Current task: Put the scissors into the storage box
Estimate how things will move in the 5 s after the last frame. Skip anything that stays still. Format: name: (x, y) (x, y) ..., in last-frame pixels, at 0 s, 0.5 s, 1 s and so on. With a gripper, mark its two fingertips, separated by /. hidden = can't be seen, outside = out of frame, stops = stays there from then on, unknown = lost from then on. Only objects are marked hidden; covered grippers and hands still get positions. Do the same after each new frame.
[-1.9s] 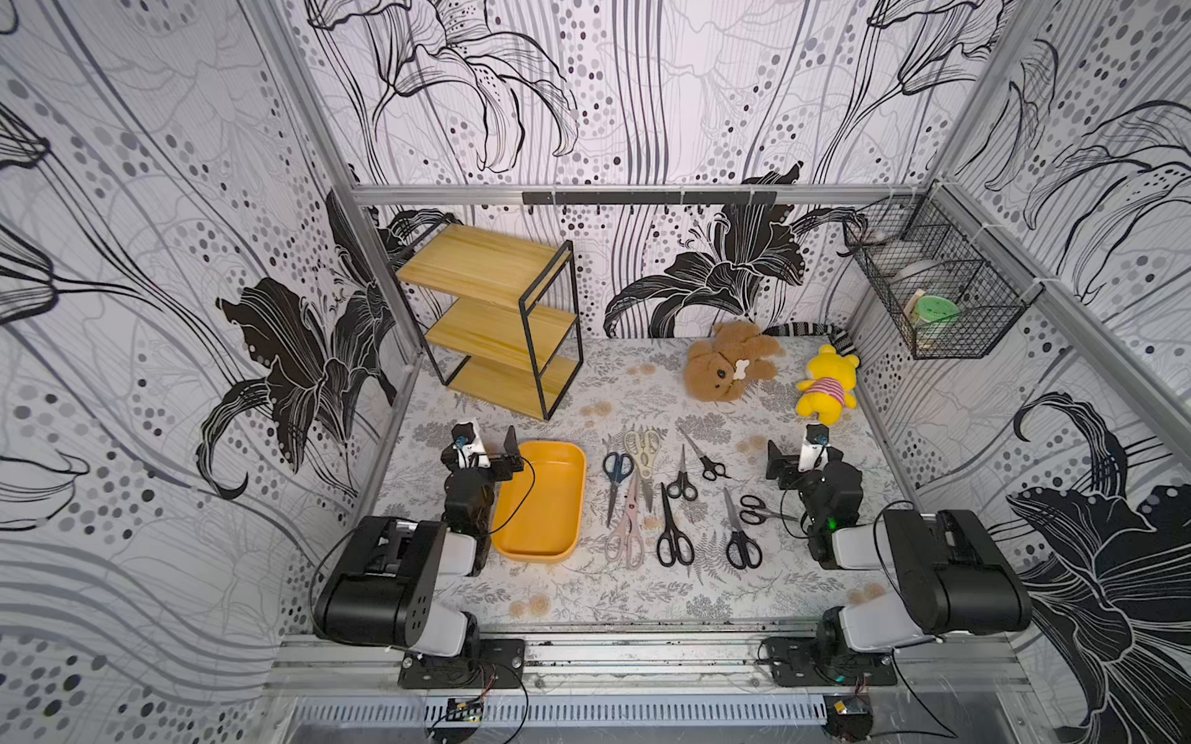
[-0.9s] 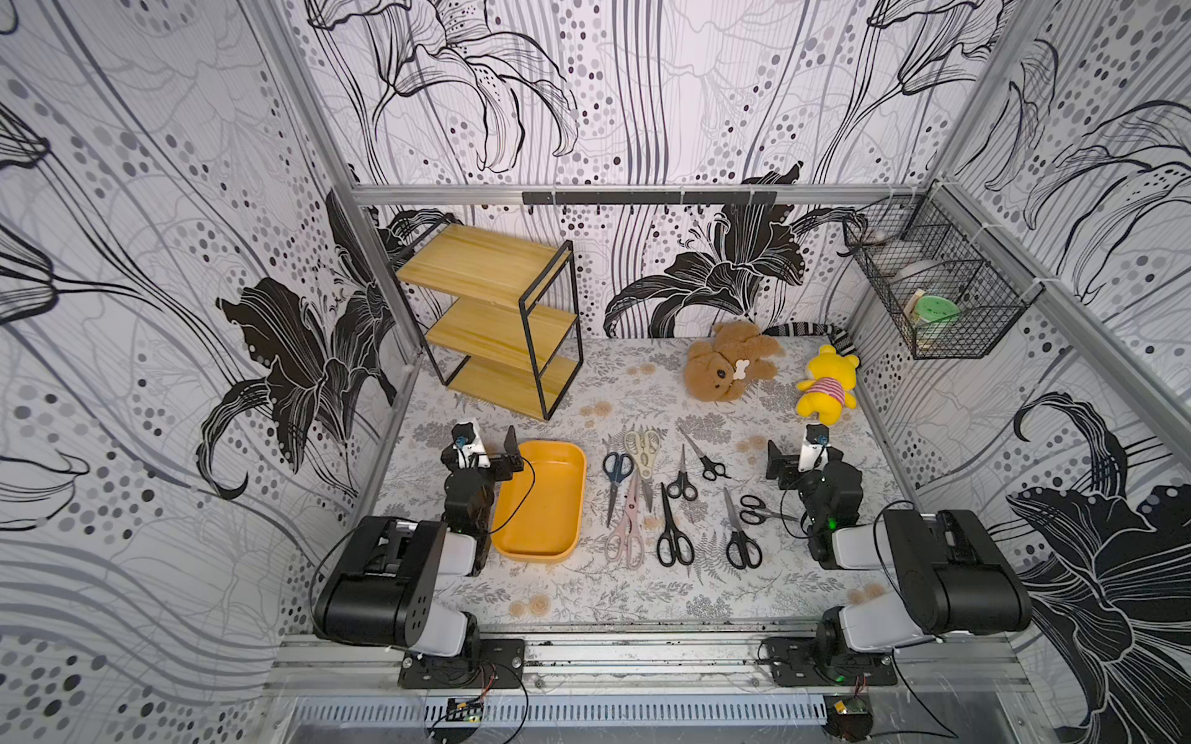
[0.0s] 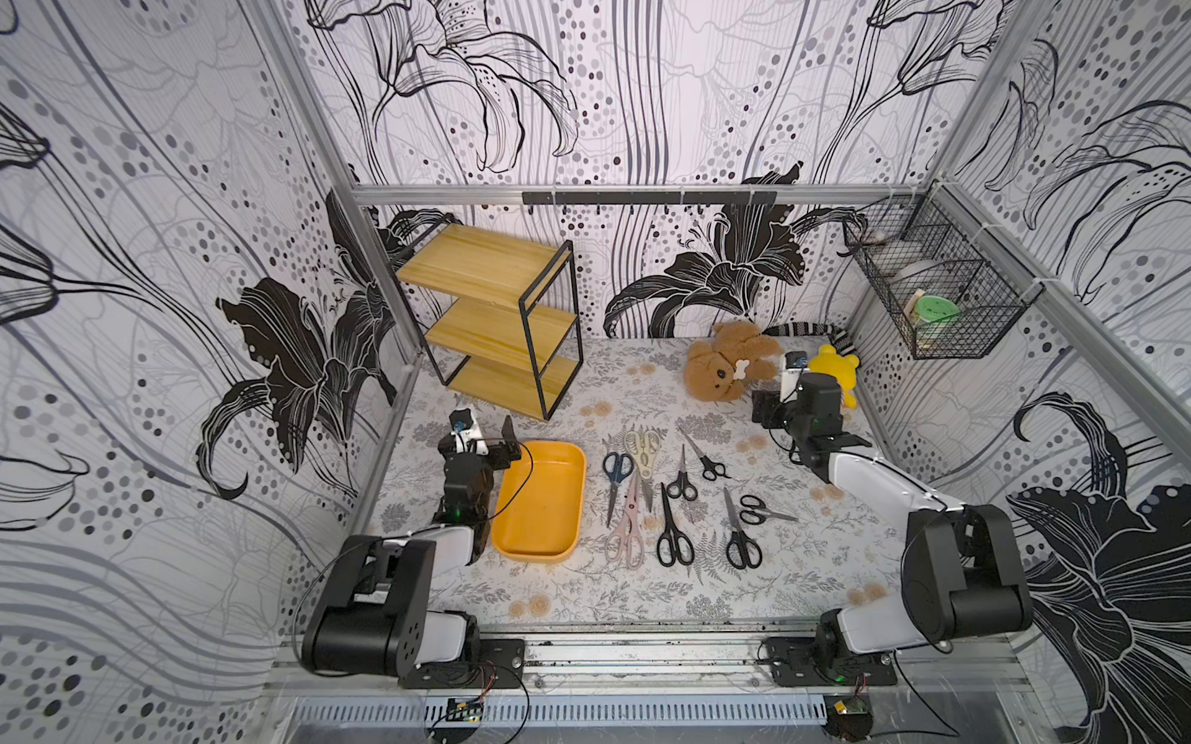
small black-handled scissors: (705, 459) (705, 459) (705, 459) (705, 459) (707, 461) (709, 463) (710, 463) (710, 463) (707, 461) (636, 466) (560, 472)
robot's left gripper: (460, 426)/(506, 417) (455, 425)/(495, 400) (480, 467)/(512, 436) (486, 470)/(516, 438) (487, 470)/(517, 438) (488, 470)/(517, 438) (488, 470)/(517, 438) (488, 470)/(517, 437) (487, 469)/(517, 437) (488, 470)/(517, 436) (465, 474)/(493, 438)
robot's right gripper: (752, 394)/(788, 393) (714, 426)/(739, 424) (715, 444)/(728, 443) (720, 462)/(729, 461) (720, 467)/(727, 466) (721, 473)/(729, 472) (719, 473)/(727, 473) (720, 475)/(725, 475) (721, 473)/(724, 473) (682, 443)/(684, 442) (584, 478)/(586, 478)

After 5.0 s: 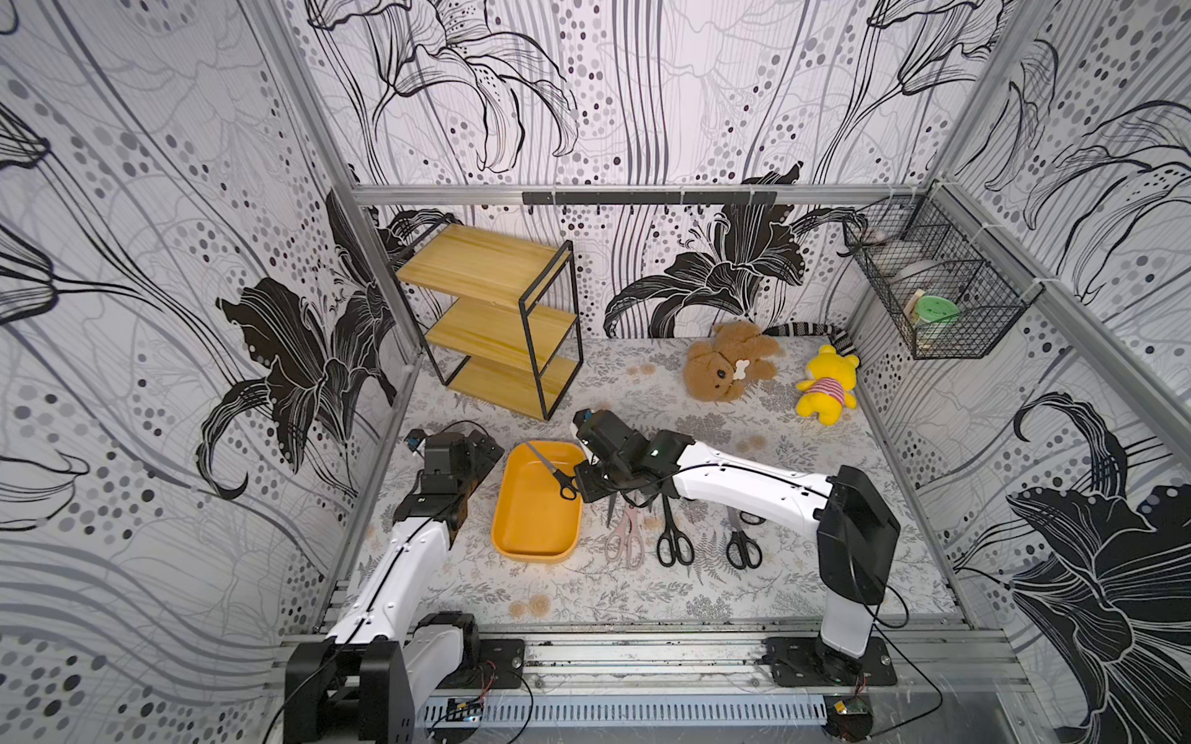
small black-handled scissors: (555, 472) (538, 484) (538, 480) (545, 499) (547, 504) (547, 504) (562, 499) stops
yellow storage box: (540, 500) (540, 500) (540, 500) (540, 500) (540, 500) (541, 500) (559, 494) stops
robot's left gripper: (462, 475)/(490, 439) (443, 487)/(470, 448) (449, 489)/(476, 451) (449, 490)/(477, 453) (456, 495)/(484, 458) (492, 518)/(517, 481) (526, 524)/(549, 486) (488, 483)/(514, 446) (478, 485)/(505, 448) stops
robot's right gripper: (580, 481)/(582, 481) (559, 491)/(561, 491) (560, 491)/(562, 491) (562, 498)/(569, 498) (554, 490)/(563, 489) (604, 449)/(613, 448) (626, 459)/(634, 458) (613, 455)/(624, 454) stops

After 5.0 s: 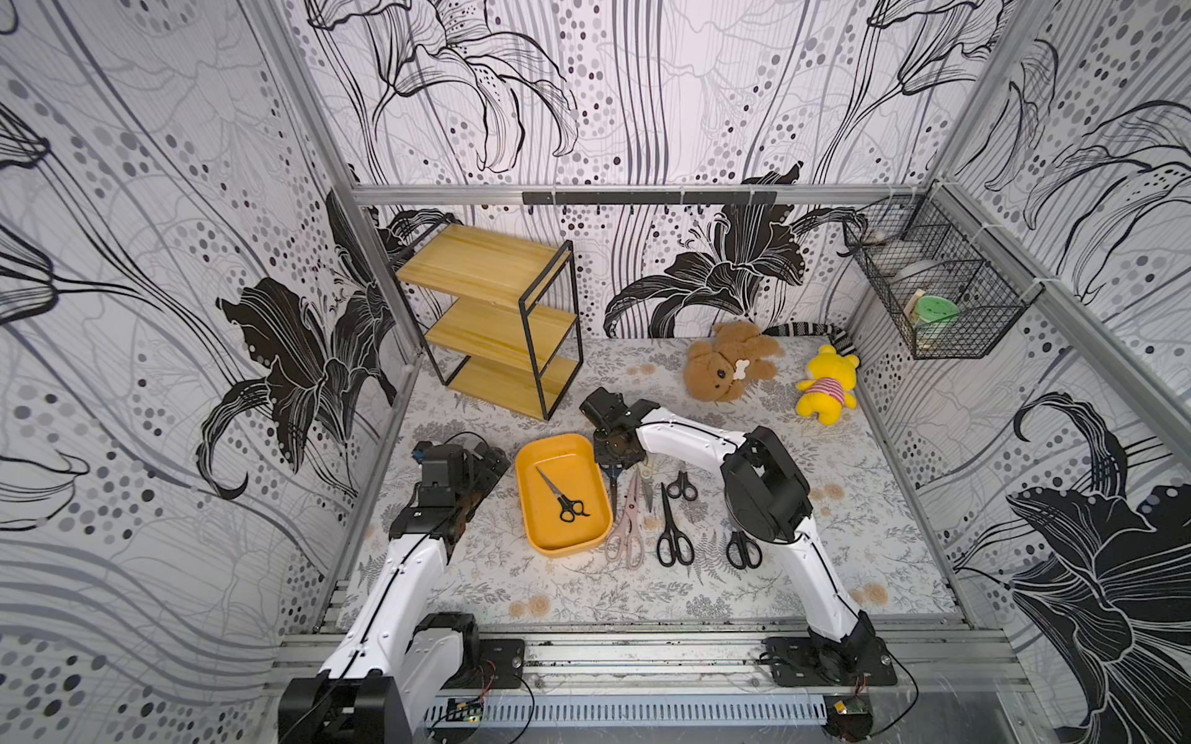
blue-handled scissors: (612, 478) (616, 475) (622, 458) (615, 438) (576, 477) (565, 496) (562, 502) stops
robot's left gripper: (475, 488)/(502, 452) (475, 488)/(502, 452) (475, 485)/(502, 449) (476, 485)/(503, 449) (480, 493)/(506, 457) (480, 493)/(506, 457) (479, 494)/(506, 458) (479, 494)/(506, 459) (478, 492)/(507, 458) (500, 475)/(534, 446) (520, 474)/(557, 450)
robot's right gripper: (609, 455)/(619, 454) (611, 453)/(618, 453) (617, 434)/(624, 434) (613, 404)/(621, 404) (563, 446)/(571, 444) (550, 471)/(558, 469) (546, 477)/(554, 475) (547, 478)/(556, 475) (542, 467)/(555, 463) (593, 431)/(606, 430) (664, 434)/(677, 435)

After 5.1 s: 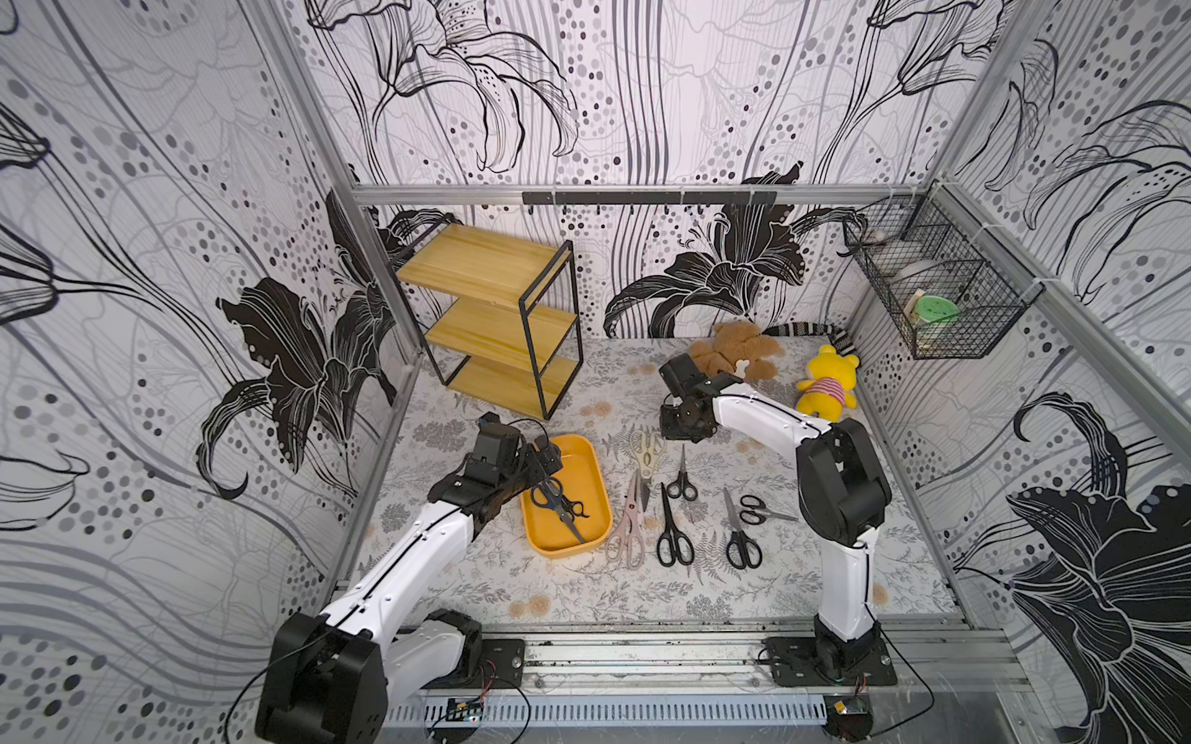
cream-handled scissors: (646, 463) (646, 463) (646, 463) (646, 463) (642, 461) (646, 454) (616, 445) (559, 480) (549, 497) stops
robot's left gripper: (520, 474)/(558, 451) (519, 474)/(557, 450) (518, 474)/(556, 450) (517, 473)/(555, 449) (516, 473)/(554, 449) (516, 478)/(553, 453) (505, 475)/(539, 447) (478, 495)/(506, 459) stops
robot's right gripper: (668, 432)/(681, 433) (660, 434)/(671, 434) (661, 440)/(670, 440) (662, 440)/(668, 440) (664, 439)/(666, 439) (668, 430)/(670, 429) (635, 414)/(637, 413) (570, 439)/(572, 439) (567, 461)/(569, 461) stops

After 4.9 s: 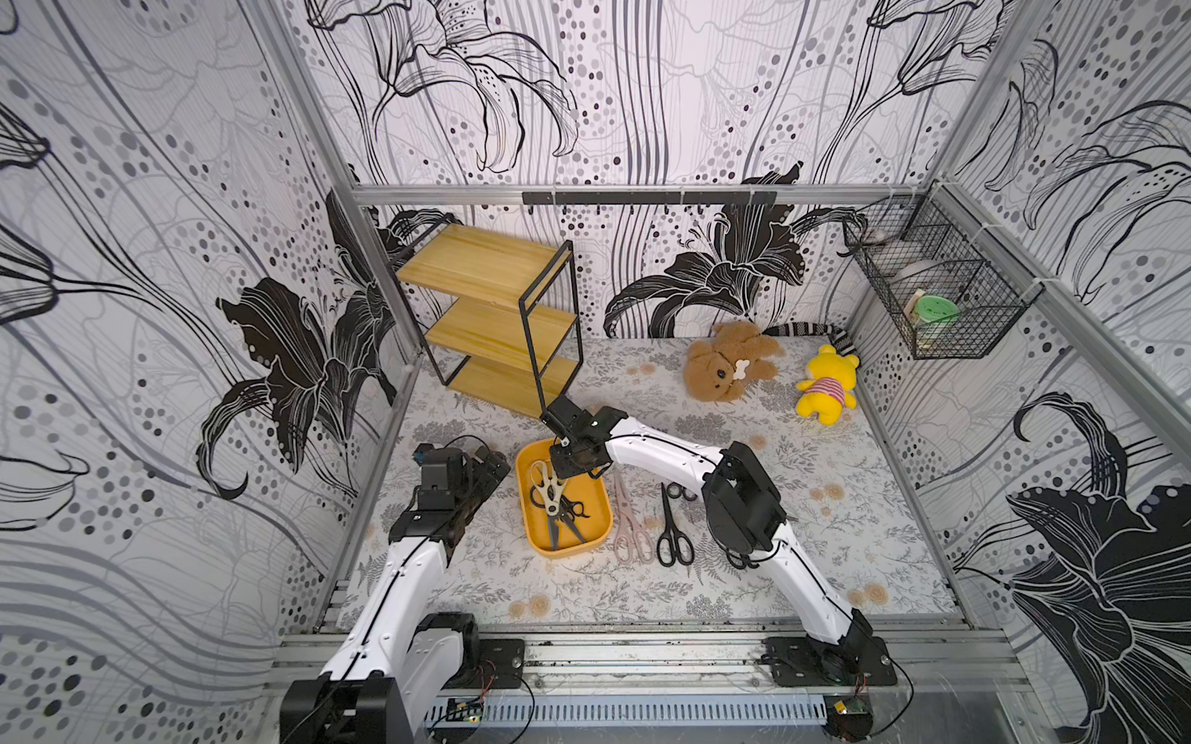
pink scissors: (629, 523) (629, 523) (629, 523) (629, 523) (629, 523) (629, 523) (628, 522) (627, 521) (622, 505) (625, 459) (583, 448)
robot's left gripper: (475, 491)/(503, 456) (479, 491)/(507, 456) (495, 479)/(526, 448) (518, 474)/(550, 445) (519, 472)/(548, 440) (517, 472)/(545, 440) (516, 474)/(544, 442) (514, 474)/(542, 442) (513, 474)/(542, 442) (511, 474)/(541, 443) (505, 484)/(537, 454)
robot's right gripper: (567, 465)/(570, 464) (569, 466)/(582, 461) (585, 459)/(601, 454) (643, 518)/(657, 511) (646, 539)/(657, 531) (640, 540)/(650, 533) (646, 536)/(651, 532) (648, 533)/(650, 531) (644, 518)/(646, 517) (649, 472)/(651, 470) (599, 455)/(601, 454)

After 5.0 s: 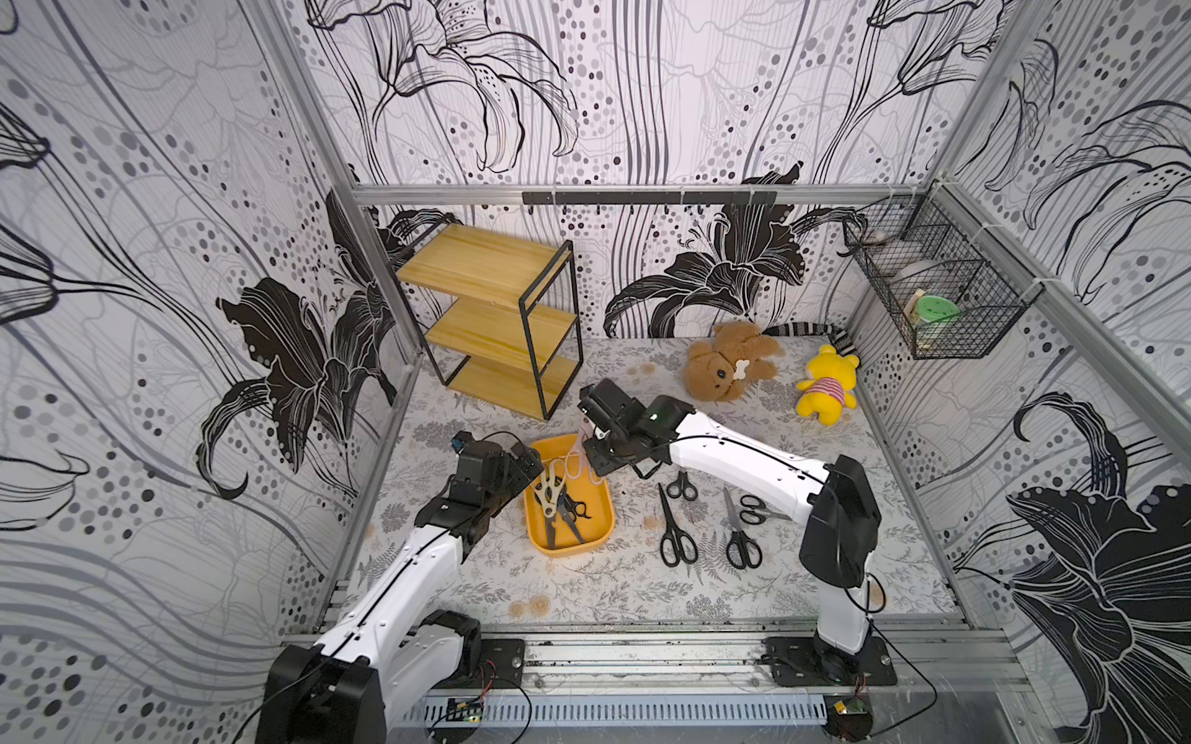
pink scissors: (583, 448) (560, 491) (564, 506) stops
robot's left gripper: (505, 484)/(537, 454) (499, 487)/(532, 456) (492, 487)/(524, 454) (491, 487)/(523, 455) (491, 487)/(523, 454) (502, 473)/(534, 441) (521, 475)/(553, 445) (530, 476)/(563, 447) stops
robot's right gripper: (599, 455)/(601, 454) (581, 493)/(583, 492) (583, 508)/(585, 507) (584, 515)/(587, 513) (573, 510)/(588, 502) (603, 462)/(620, 456) (659, 500)/(675, 495) (683, 541)/(696, 535) stops

